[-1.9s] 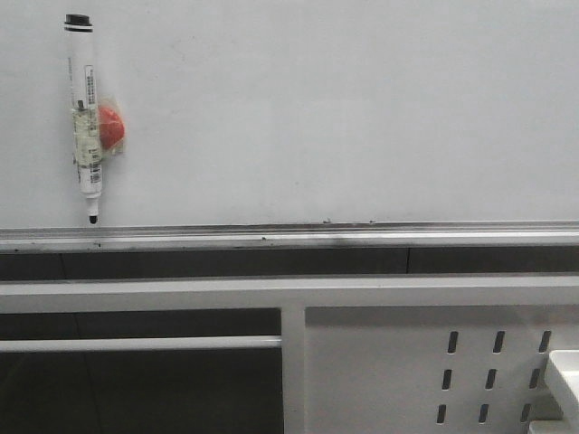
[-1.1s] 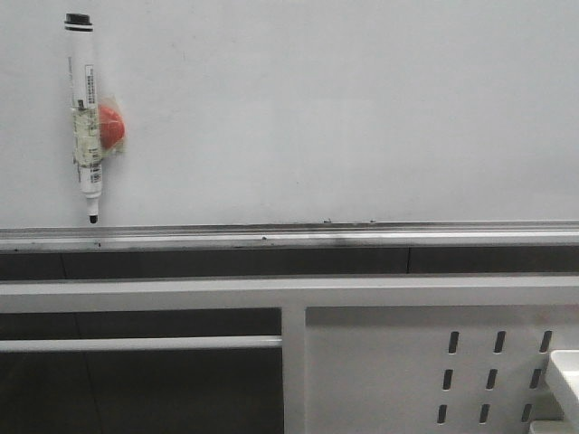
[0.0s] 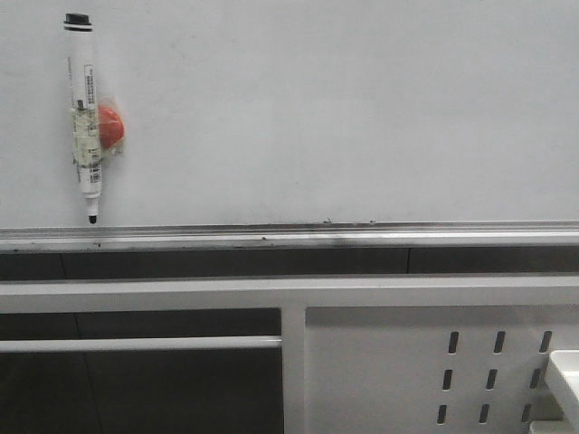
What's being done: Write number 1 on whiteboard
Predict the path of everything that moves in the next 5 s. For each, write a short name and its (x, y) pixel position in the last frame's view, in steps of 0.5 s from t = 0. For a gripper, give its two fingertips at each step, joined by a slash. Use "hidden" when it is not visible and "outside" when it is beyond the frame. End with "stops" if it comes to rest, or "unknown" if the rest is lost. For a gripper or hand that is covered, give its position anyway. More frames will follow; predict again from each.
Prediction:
white marker with taped red magnet: (88, 118) (88, 118) (88, 118) (88, 118) (88, 118) (88, 118) (97, 117) (192, 162) (272, 171) (306, 163) (311, 159)
left gripper: outside outside outside outside (101, 262)/(41, 303) (137, 197)/(94, 224) (140, 190)/(107, 223) (206, 232)/(212, 264) (245, 228)/(266, 263) (251, 208)/(268, 250) (260, 201)/(280, 242)
right gripper: outside outside outside outside outside outside outside outside outside (373, 154)/(380, 80) (317, 165)/(331, 86)

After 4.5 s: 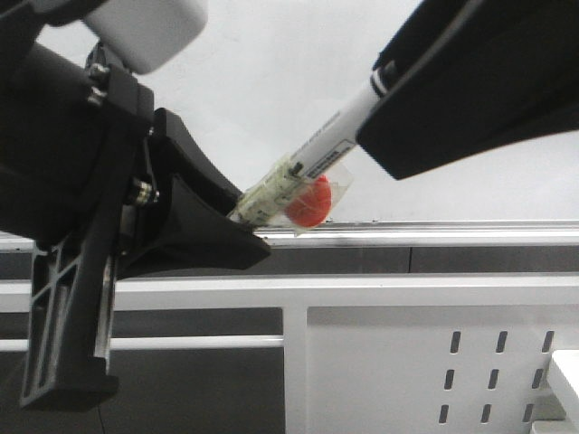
white marker with taped red magnet: (306, 163) (311, 159) (318, 158) (313, 156) (328, 98) (343, 41) (344, 33) (336, 57) (328, 82) (321, 126) (274, 164)
left gripper: (251, 208)/(268, 250) (260, 201)/(280, 242) (265, 199)/(287, 244) (284, 156)/(304, 232) outside outside outside outside outside outside outside
right gripper: (373, 154)/(380, 80) (317, 165)/(331, 86) (331, 152)/(331, 107) (326, 148)/(326, 105) (345, 90)/(345, 61) (363, 32)/(365, 17) (363, 24)/(366, 13) (350, 49)/(353, 35) (336, 73)/(341, 56) (332, 131)/(327, 108) (282, 161)/(286, 134)

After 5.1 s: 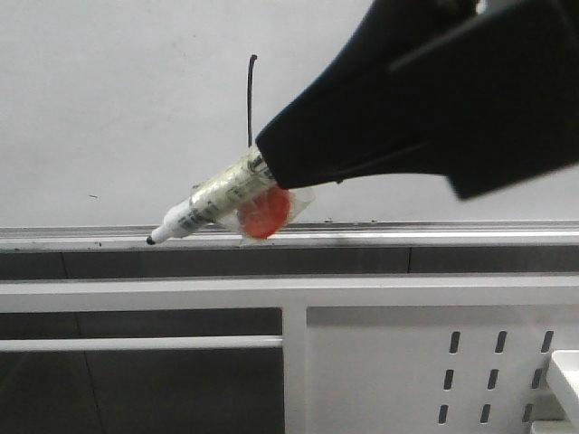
white marker with taped red magnet: (263, 171) (299, 148) (268, 123) (248, 109) (245, 102) (135, 79) (25, 56) (29, 111) (93, 107) (110, 130) (109, 132)
left gripper: outside (41, 101)/(54, 154) (203, 127)/(218, 178) (204, 158)/(228, 206) (201, 156)/(230, 199) (119, 136)/(141, 164) (36, 117)/(51, 129) (48, 174)/(56, 189) (116, 171)/(107, 210) (138, 192)/(133, 232) (148, 196)/(126, 239)
right gripper: (269, 165)/(276, 137) (313, 127)/(315, 101) (277, 99)/(280, 74) (256, 83)/(258, 58) (253, 72)/(255, 49) outside outside outside outside outside outside

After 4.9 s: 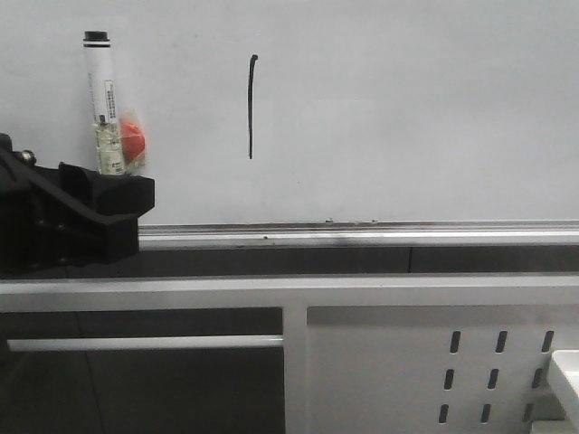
left gripper: (152, 193)/(136, 235) (130, 207)/(90, 255) (59, 174)/(11, 214) (47, 156)/(2, 198) (57, 136)/(5, 181) outside outside outside outside outside outside

